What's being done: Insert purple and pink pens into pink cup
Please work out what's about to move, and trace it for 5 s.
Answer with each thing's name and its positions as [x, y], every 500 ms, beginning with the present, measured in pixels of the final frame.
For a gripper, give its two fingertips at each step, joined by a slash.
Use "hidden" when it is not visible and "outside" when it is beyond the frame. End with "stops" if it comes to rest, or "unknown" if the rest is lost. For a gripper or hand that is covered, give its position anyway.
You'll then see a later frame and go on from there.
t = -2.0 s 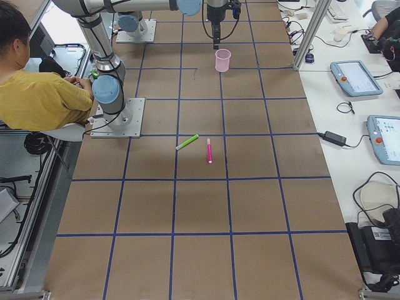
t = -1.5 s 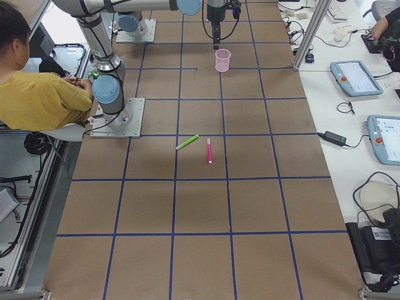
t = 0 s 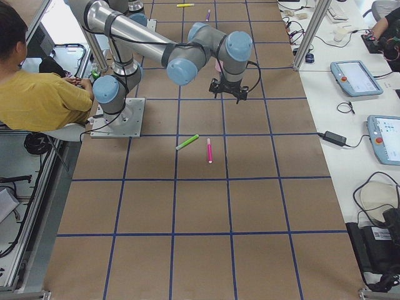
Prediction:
left gripper: [215, 98]/[237, 104] [210, 123]/[231, 126] [206, 147]/[226, 149] [203, 153]/[222, 153] [201, 154]/[219, 154] [202, 154]/[217, 153] [204, 154]/[215, 153] [207, 153]/[212, 153] [207, 151]/[212, 151] [207, 149]/[211, 149] [213, 131]/[217, 131]
right gripper: outside outside [203, 9]/[216, 8] [202, 12]/[215, 11] [201, 15]/[214, 14] [201, 17]/[214, 16] [202, 19]/[214, 18] [205, 19]/[210, 19] [207, 18]/[210, 18] [208, 17]/[211, 17] [209, 16]/[212, 16]

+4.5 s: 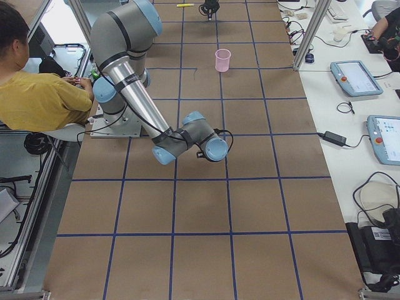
pink pen: hidden hidden hidden [225, 93] [226, 75] [227, 57] [228, 45] [226, 47] [224, 50] [223, 54] [223, 57]
left gripper: [207, 149]/[211, 149] [213, 131]/[217, 131] [218, 114]/[223, 114] [223, 96]/[227, 96] [224, 77]/[228, 78] [225, 59]/[229, 59] [225, 46]/[229, 47] [223, 48]/[227, 49] [222, 50]/[226, 51] [221, 53]/[225, 54] [221, 56]/[225, 57]

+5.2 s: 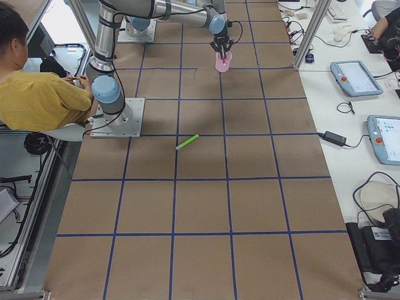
purple pen: hidden hidden hidden hidden hidden hidden [227, 44] [226, 48] [223, 57] stops
left gripper: [221, 58]/[225, 58] [217, 54]/[231, 54] [213, 48]/[230, 49] [210, 40]/[226, 43] [208, 36]/[220, 39] [206, 38]/[213, 38] [205, 41]/[205, 37] stops
right gripper: outside outside outside outside [225, 30]/[228, 31] [227, 36]/[230, 35] [229, 41]/[233, 40] [228, 45]/[232, 44] [226, 47]/[234, 45] [226, 40]/[237, 37] [227, 34]/[239, 28]

